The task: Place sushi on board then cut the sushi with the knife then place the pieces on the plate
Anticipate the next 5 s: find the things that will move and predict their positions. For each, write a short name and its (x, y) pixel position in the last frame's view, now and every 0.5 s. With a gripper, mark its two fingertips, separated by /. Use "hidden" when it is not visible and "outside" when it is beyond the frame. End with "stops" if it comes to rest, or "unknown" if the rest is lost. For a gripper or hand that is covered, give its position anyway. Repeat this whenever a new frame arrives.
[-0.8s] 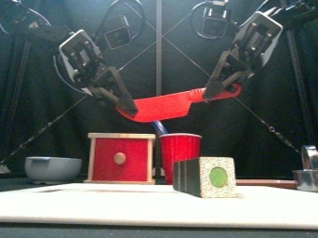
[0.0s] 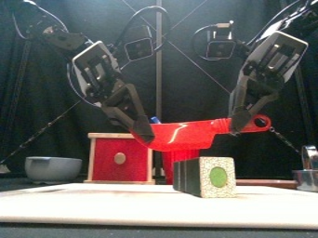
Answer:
red plastic knife: (197, 133) (201, 141) (204, 147) (206, 168) (203, 161) (203, 145) (207, 131) (209, 137) (210, 152) (210, 168) (207, 166)
left gripper: (151, 141)/(148, 139) (155, 148)/(152, 145) (158, 154)/(156, 151) (157, 175)/(154, 172) (157, 168)/(154, 165) (158, 152)/(154, 150) (160, 138)/(156, 136) (161, 145)/(157, 142) (159, 160)/(156, 156) (156, 177)/(154, 173) (155, 177)/(152, 173)
right gripper: (234, 132)/(233, 134) (239, 142)/(237, 143) (242, 150)/(240, 151) (244, 171)/(241, 170) (239, 164)/(237, 164) (240, 147)/(238, 148) (248, 132)/(245, 133) (251, 138)/(248, 139) (253, 154)/(250, 154) (254, 171)/(250, 171) (249, 168)/(246, 168)

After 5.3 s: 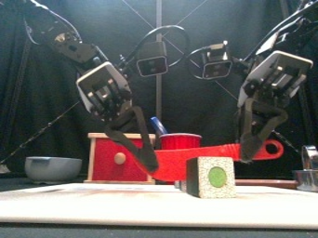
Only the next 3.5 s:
red plastic knife: (205, 160) (207, 130) (211, 132) (213, 135) (216, 147) (220, 166) (225, 164) (230, 128)
toy sushi piece: (214, 177) (214, 177) (214, 177) (214, 177) (215, 177) (217, 177) (222, 178) (223, 178)
left gripper: (154, 171)/(152, 168) (155, 140)/(152, 138) (159, 143)/(156, 141) (160, 147)/(157, 144) (159, 160)/(156, 157) (157, 177)/(154, 173) (155, 174)/(152, 172) (150, 131)/(148, 136)
right gripper: (245, 160)/(243, 160) (252, 129)/(249, 131) (260, 130)/(256, 132) (262, 132)/(258, 134) (266, 146)/(262, 147) (274, 168)/(269, 167) (282, 166)/(277, 167) (283, 130)/(277, 132)

